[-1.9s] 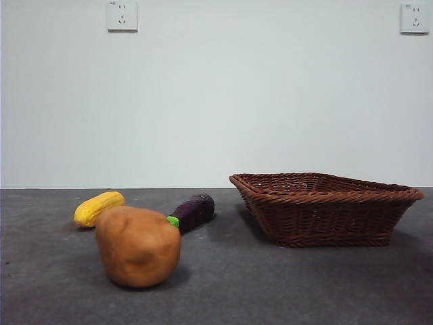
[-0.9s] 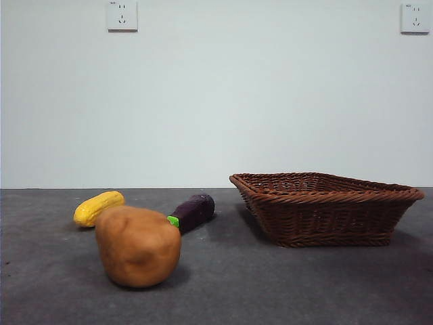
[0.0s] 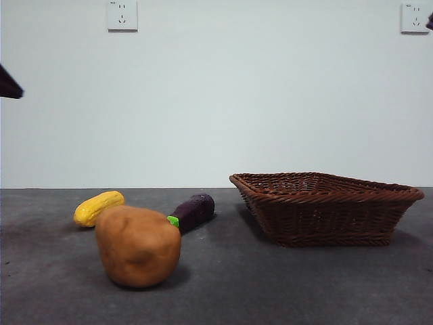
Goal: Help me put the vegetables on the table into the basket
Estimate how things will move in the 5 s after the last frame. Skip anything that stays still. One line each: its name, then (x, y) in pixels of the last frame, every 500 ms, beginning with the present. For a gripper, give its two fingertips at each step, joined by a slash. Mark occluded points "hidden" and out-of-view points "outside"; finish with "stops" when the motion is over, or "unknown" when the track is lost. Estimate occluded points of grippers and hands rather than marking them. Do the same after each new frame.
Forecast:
brown wicker basket: (326, 209) (326, 209) (326, 209) (326, 209) (332, 199) (343, 146) (355, 93) (358, 85) (369, 90) (360, 98) (343, 92)
yellow corn cob: (99, 209) (99, 209) (99, 209) (99, 209) (99, 209) (99, 209) (99, 209) (99, 209) (151, 107) (244, 46) hidden
left gripper: (0, 118)/(22, 95) (0, 129)/(40, 104) (0, 141)/(42, 115) (0, 144)/(40, 120) (18, 161)/(56, 141) (52, 188)/(101, 179) (77, 206)/(129, 201) (87, 211)/(124, 209) (140, 109)/(170, 106) (233, 57)/(264, 41) (248, 71)/(286, 42)
right gripper: outside (389, 123)/(425, 147) (340, 159)/(398, 181) (340, 185)/(373, 195) (360, 184)/(369, 183) (373, 128)/(382, 126) (395, 68)/(405, 67) (402, 58)/(411, 56) (409, 68)/(418, 67) (398, 74)/(409, 73) (380, 67)/(391, 66)

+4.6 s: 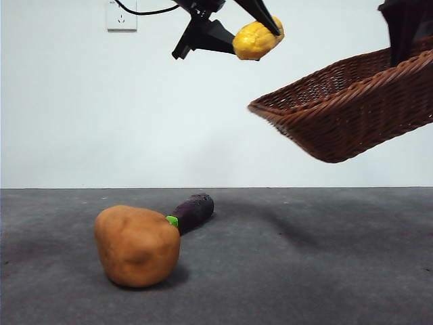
brown wicker basket: (359, 99) (340, 91) (332, 88) (358, 101) (374, 106) (370, 104) (365, 102) (365, 102) (351, 95) (330, 84) (318, 79)
yellow corn cob: (258, 39) hidden hidden (287, 113) (306, 115) (303, 112) (298, 109) (297, 108) hidden hidden hidden
brown potato: (138, 246) (138, 246) (138, 246) (138, 246) (138, 246) (138, 246) (135, 245) (133, 238) (186, 131) (255, 22) (286, 54)
left gripper: (248, 51)/(279, 34) (248, 75)/(287, 43) (232, 81)/(280, 40) (160, 39)/(215, 5) (104, 84)/(168, 56) (64, 193)/(151, 172) (75, 245)/(168, 220) (97, 255)/(173, 234) (164, 151)/(218, 127) (239, 48)/(285, 17) (259, 59)/(312, 30)
right gripper: (396, 74)/(407, 73) (378, 66)/(388, 65) (367, 63)/(378, 61) (391, 75)/(401, 73) (407, 81)/(417, 79) (403, 80)/(413, 78) (398, 79)/(408, 77) (397, 79)/(408, 77) (387, 72)/(397, 70) (369, 63)/(380, 61) (354, 58)/(365, 56)

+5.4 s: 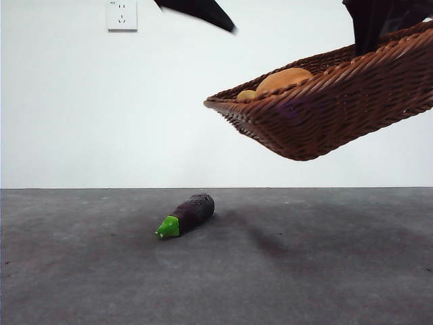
brown wicker basket: (329, 91) (388, 106) (399, 107) (394, 106) (354, 87) (307, 65) (307, 76) (335, 180) (335, 204) (343, 209) (343, 209)
yellow corn cob: (256, 103) (330, 113) (339, 114) (335, 113) (329, 112) hidden hidden (273, 175) (276, 188) (288, 191) (288, 191)
brown potato: (287, 94) (359, 105) (370, 106) (364, 105) (356, 105) hidden (257, 76) (292, 176) (295, 194) (310, 197) (310, 197)
purple eggplant with green stem: (187, 215) (187, 215) (186, 216) (203, 153) (242, 38) (261, 12) hidden hidden hidden hidden hidden
left gripper: (235, 30)/(274, 0) (152, 161)/(207, 150) (171, 202)/(207, 197) (191, 151)/(214, 149) (228, 40)/(251, 32) (245, 23)/(267, 7) (231, 30)/(260, 0) outside outside outside outside
right gripper: (363, 64)/(373, 62) (432, 80)/(432, 79) (432, 83)/(432, 81) (432, 82)/(432, 80) (400, 66)/(405, 64) (349, 48)/(360, 47) (339, 57)/(350, 56) (365, 157)/(374, 156) (360, 180)/(386, 185) (363, 179)/(417, 194) outside

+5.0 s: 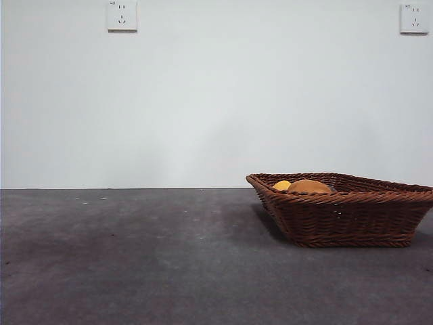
right gripper: outside outside outside outside outside (408, 7)/(432, 24) (409, 6)/(432, 23) (423, 3)/(432, 20) outside outside outside

